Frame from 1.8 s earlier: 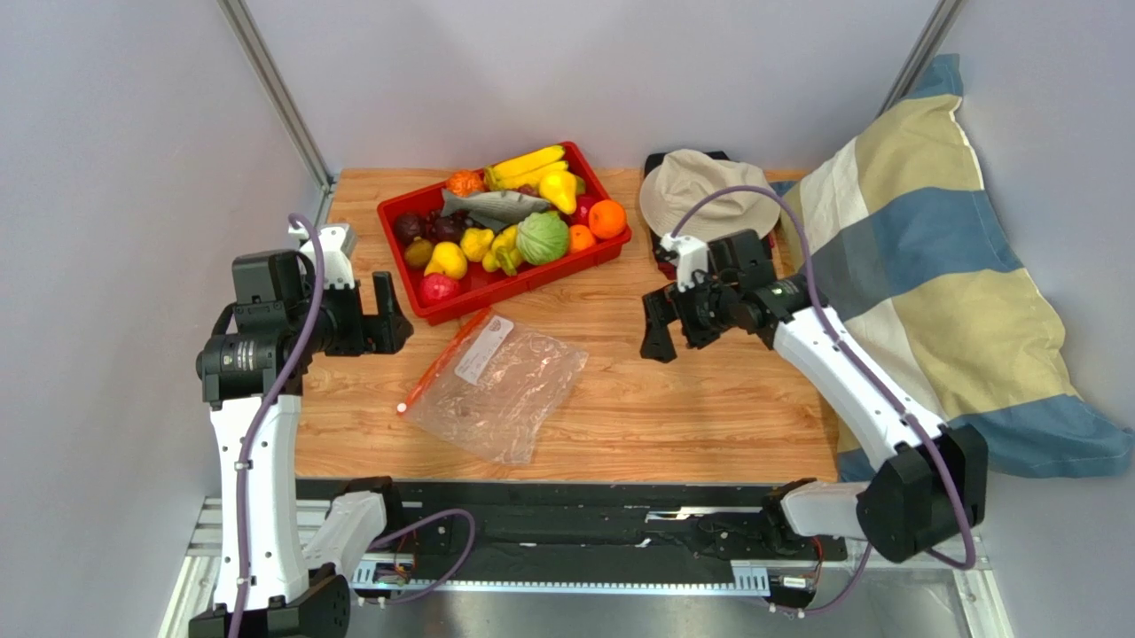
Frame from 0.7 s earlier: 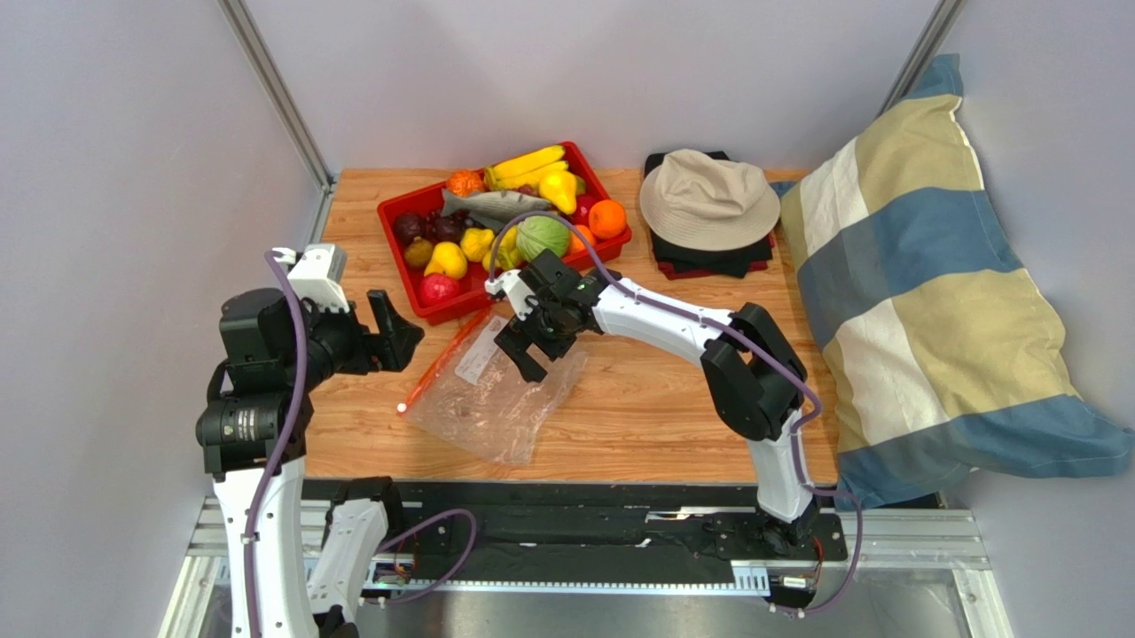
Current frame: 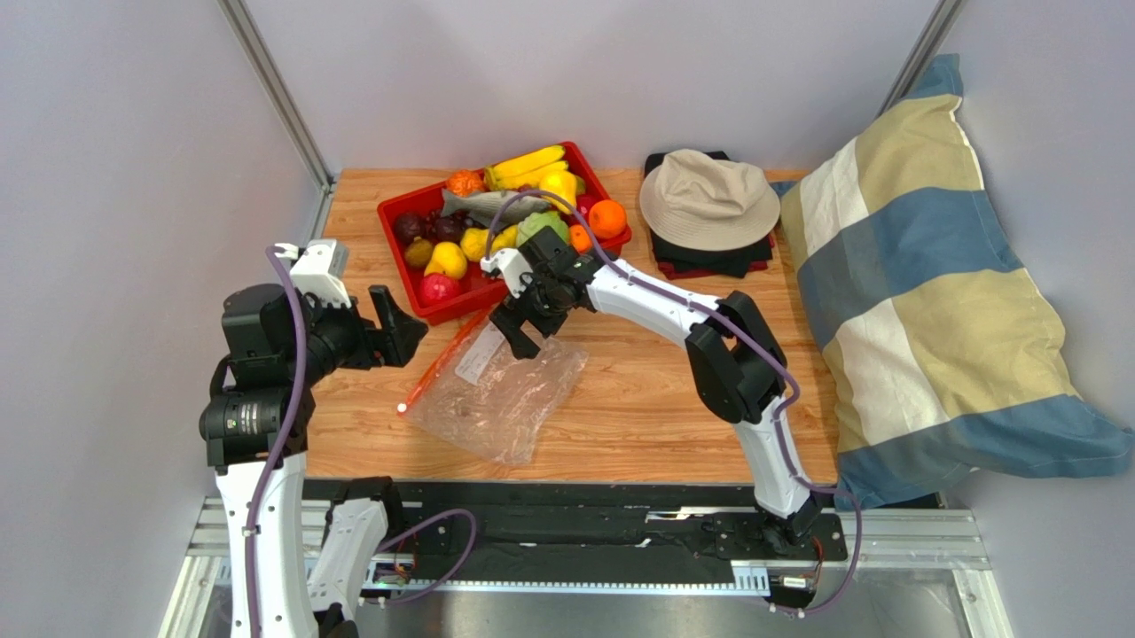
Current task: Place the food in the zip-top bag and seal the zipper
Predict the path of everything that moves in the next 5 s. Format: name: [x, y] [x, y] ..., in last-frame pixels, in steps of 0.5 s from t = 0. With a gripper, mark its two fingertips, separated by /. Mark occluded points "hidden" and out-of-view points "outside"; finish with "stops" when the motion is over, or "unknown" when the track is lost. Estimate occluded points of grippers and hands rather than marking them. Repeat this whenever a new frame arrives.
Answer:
clear zip-top bag with orange zipper: [491, 386] [503, 390] [533, 348] [566, 382] [571, 391] [571, 390] [569, 382] [580, 351] [615, 329] [627, 328] [627, 333]
robot's left gripper: [375, 322]/[424, 323] [384, 318]/[429, 315] [407, 299]/[445, 306] [454, 309]/[473, 328] [489, 358]/[500, 382] [504, 387]/[511, 415] [520, 387]/[524, 398] [544, 358]/[544, 358] [609, 331]/[609, 331] [615, 328]/[615, 328] [593, 321]/[593, 321]
robot's right gripper: [517, 356]/[541, 323] [542, 374]/[542, 374] [590, 322]/[590, 322] [607, 346]/[607, 346] [605, 345]/[605, 345] [603, 343]/[603, 343] [602, 342]/[602, 342] [612, 337]/[628, 292] [611, 327]/[640, 306] [615, 320]/[642, 314] [653, 333]/[653, 333]

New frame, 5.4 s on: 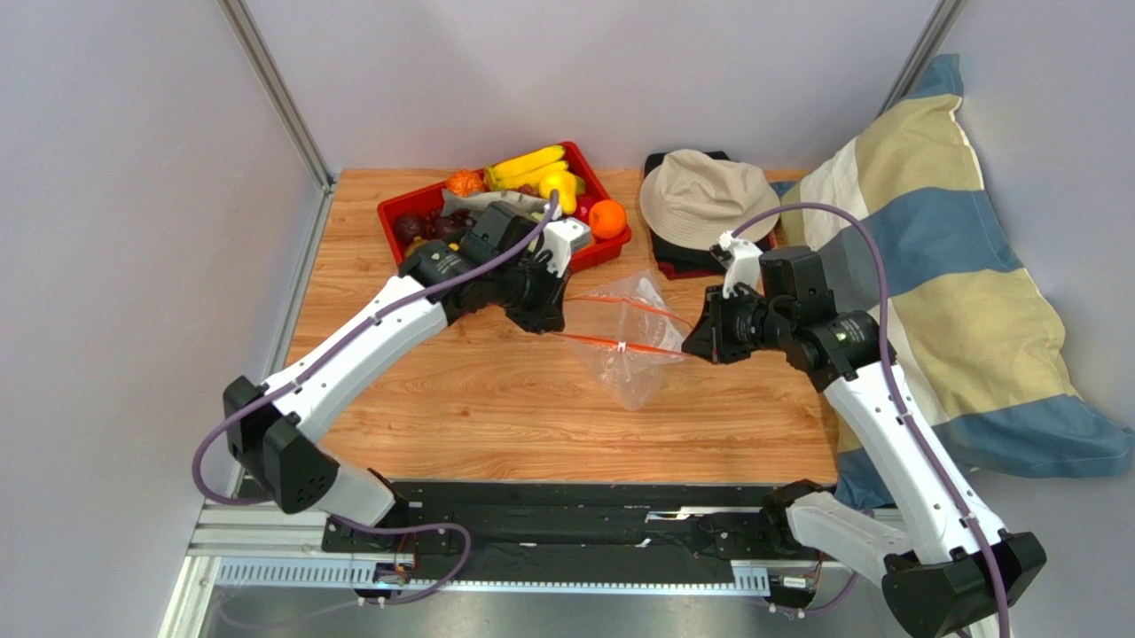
clear zip-top bag with orange zipper: [628, 339] [635, 364] [638, 353] [639, 348] [640, 347] [637, 344] [625, 334] [627, 339] [652, 358] [643, 356] [617, 345]
green cabbage: hidden [543, 237] [543, 237] [544, 237] [546, 237] [548, 225] [571, 236] [603, 331] [590, 328] [607, 333] [585, 319]
robot's left gripper: [560, 325]/[560, 325] [569, 331]/[580, 339] [522, 225]/[560, 238] [518, 227]/[558, 235] [528, 233]/[562, 240] [542, 218]/[542, 218] [564, 215]/[565, 215] [591, 331]/[594, 332] [581, 319]/[587, 322] [604, 320]/[613, 325] [570, 309]/[605, 324]
robot's right gripper: [686, 347]/[686, 347] [671, 360]/[671, 360] [670, 346]/[670, 346] [671, 342]/[671, 342] [672, 342]/[672, 342] [659, 334]/[659, 334] [630, 312]/[630, 312] [634, 318]/[634, 318] stops

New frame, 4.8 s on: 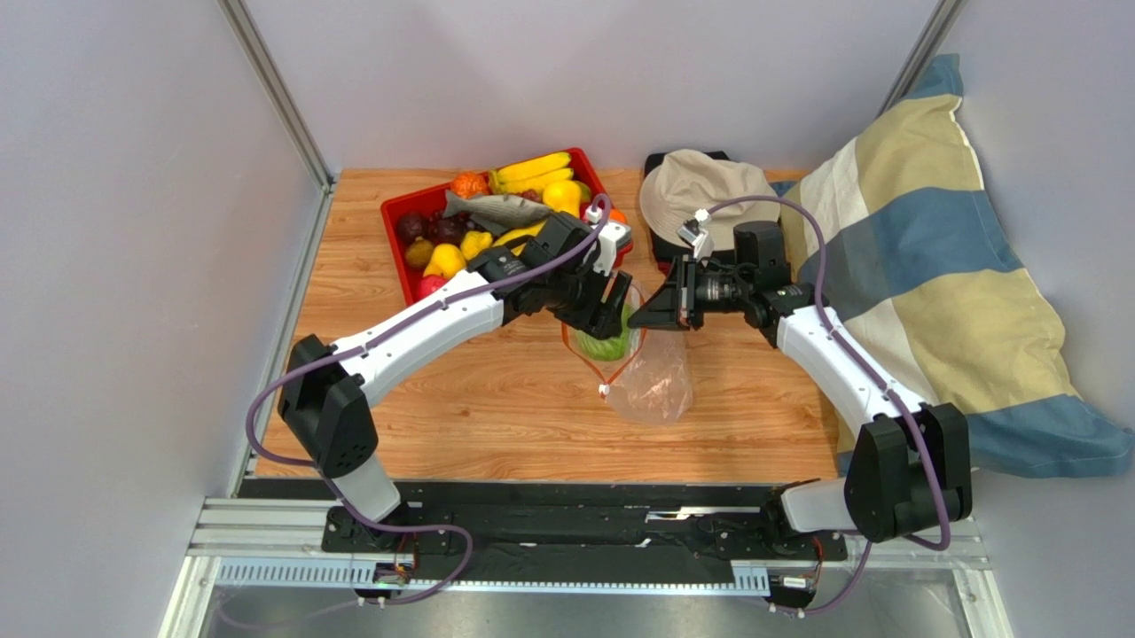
clear zip-top bag with orange zipper: [637, 356] [593, 332] [624, 347] [624, 353] [609, 347] [562, 330] [559, 331] [564, 332] [578, 326] [583, 326] [594, 323]
green cabbage: [605, 331] [561, 303] [588, 341] [651, 365] [625, 370] [537, 362] [536, 369] [540, 367] [555, 358] [557, 358] [576, 360]
robot's left gripper: [588, 314]/[619, 330] [536, 291]/[569, 304] [568, 318]/[600, 337] [538, 292]/[568, 305] [533, 331]/[548, 334] [551, 319]/[551, 319] [556, 326]/[556, 326] [552, 321]/[552, 321] [530, 286]/[554, 295] [454, 194]/[484, 191] [484, 265]/[514, 259]
robot's right gripper: [628, 322]/[628, 322] [626, 317]/[626, 317] [616, 315]/[616, 315] [614, 313]/[614, 313] [614, 307]/[614, 307] [630, 306]/[642, 306] [614, 292]/[634, 295] [608, 304]/[608, 304] [629, 307]/[629, 307] stops

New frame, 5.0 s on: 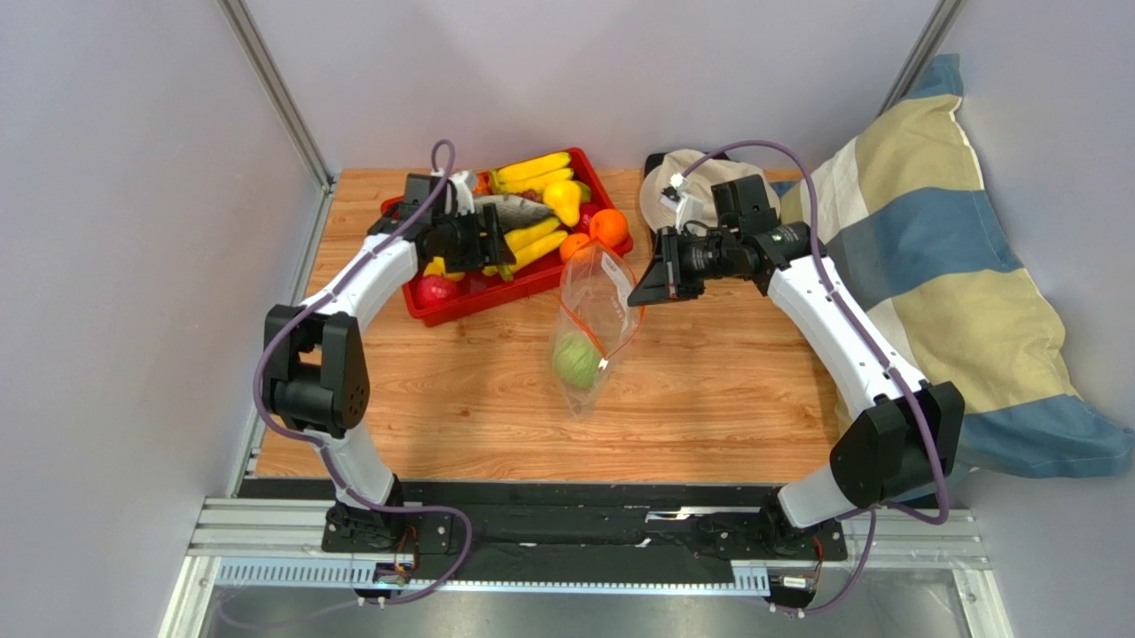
green cabbage: [576, 360] [578, 361] [578, 362] [578, 362] [575, 360] [576, 360] [573, 358] [575, 364] [571, 372] [568, 381] [567, 382]
yellow banana bunch: [527, 250] [527, 250] [520, 251] [515, 221] [559, 232] [564, 258] [554, 240] [567, 257] [579, 288] [589, 319] [589, 319]
gray toy fish: [498, 211] [498, 211] [498, 212] [510, 234] [512, 258] hidden hidden [514, 266] [514, 266] hidden [514, 266]
robot's left gripper: [484, 265]/[514, 259] [486, 264]/[513, 260] [485, 261]/[485, 261] [470, 234]/[470, 234] [478, 205]/[478, 205] [523, 251]/[523, 251] [531, 242]/[531, 242] [554, 255]/[554, 255] [548, 263]/[561, 300] [511, 242]/[541, 280] [548, 276]/[580, 299]
robot's right gripper: [630, 301]/[630, 301] [630, 300]/[630, 300] [630, 300]/[630, 300] [627, 299]/[627, 299] [607, 293]/[607, 293] [605, 297]/[605, 297] [593, 291]/[593, 291] [598, 284]/[598, 284] [607, 286]/[607, 286] [610, 295]/[610, 295] [609, 303]/[609, 303]

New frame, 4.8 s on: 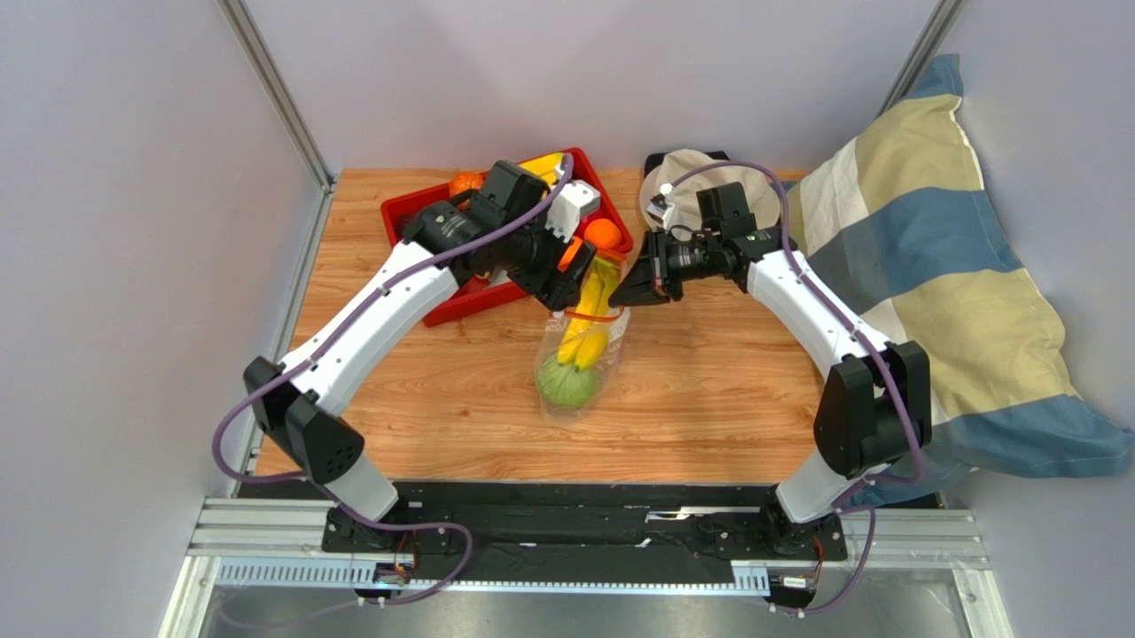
clear zip-top bag with orange zipper: [584, 333] [584, 333] [588, 324] [584, 336] [596, 351] [603, 349] [607, 351] [610, 353] [614, 351] [620, 342] [619, 325]
green cabbage: [567, 381] [567, 384] [574, 376] [567, 387] [571, 397] [576, 402] [583, 407] [587, 409] [597, 407] [609, 391] [612, 369]
yellow banana bunch: [589, 319] [589, 320] [597, 316] [590, 329] [600, 342] [605, 342] [609, 346] [611, 349] [617, 346] [627, 330] [620, 301]
robot's left gripper: [546, 274]/[578, 300] [561, 294]/[571, 301] [562, 283]/[562, 283] [556, 319]/[556, 319] [526, 245]/[555, 277] [572, 242]/[581, 279] [618, 260]/[615, 289] [620, 276]/[615, 305] [619, 295]/[619, 295] [613, 279]/[613, 279] [602, 265]/[602, 265]
robot's right gripper: [609, 302]/[609, 302] [610, 302]/[610, 302] [617, 288]/[617, 288] [617, 312]/[617, 312] [620, 329]/[620, 329] [623, 332]/[623, 332] [626, 334]/[626, 334] [626, 334]/[626, 334] [625, 334]/[625, 334] [627, 321]/[627, 321] [627, 314]/[627, 314]

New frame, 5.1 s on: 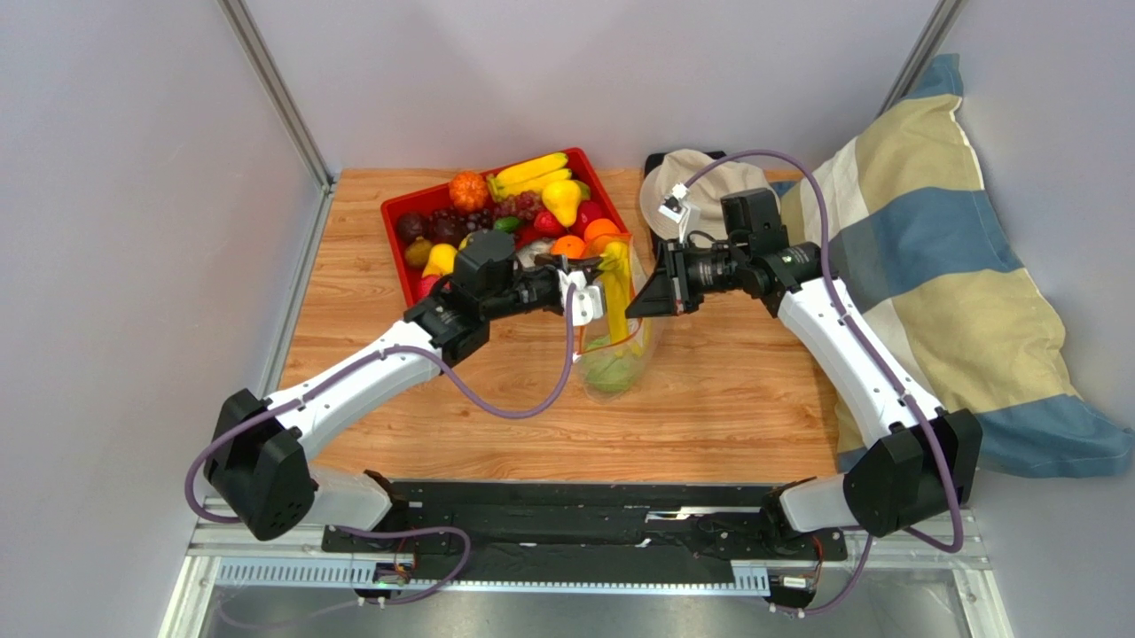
green cabbage: [612, 365] [615, 353] [623, 338] [618, 344] [617, 350] [618, 357] [619, 364] stops
yellow banana bunch: [617, 294] [617, 273] [620, 267] [618, 294] [618, 307] [613, 317] [606, 330] stops
gray toy fish: [514, 266] [514, 266] [514, 266] [514, 266] [514, 266] [514, 266] [514, 266] [514, 266] [514, 266] [508, 267] [503, 231]
robot's left gripper: [603, 267]/[603, 267] [606, 271]/[606, 271] [618, 274]/[618, 276] [569, 251]/[576, 281] [564, 239]/[584, 262] [578, 302]/[578, 302] [540, 279]/[566, 294] [474, 236]/[505, 246] [506, 245]/[534, 261] [515, 263]/[523, 270] [505, 229]/[513, 236]
robot's right gripper: [626, 313]/[626, 313] [627, 294]/[627, 294] [627, 286]/[627, 286] [632, 279]/[632, 279] [635, 286]/[635, 286] [639, 290]/[639, 290] [642, 295]/[642, 295] [634, 294]/[634, 294] stops

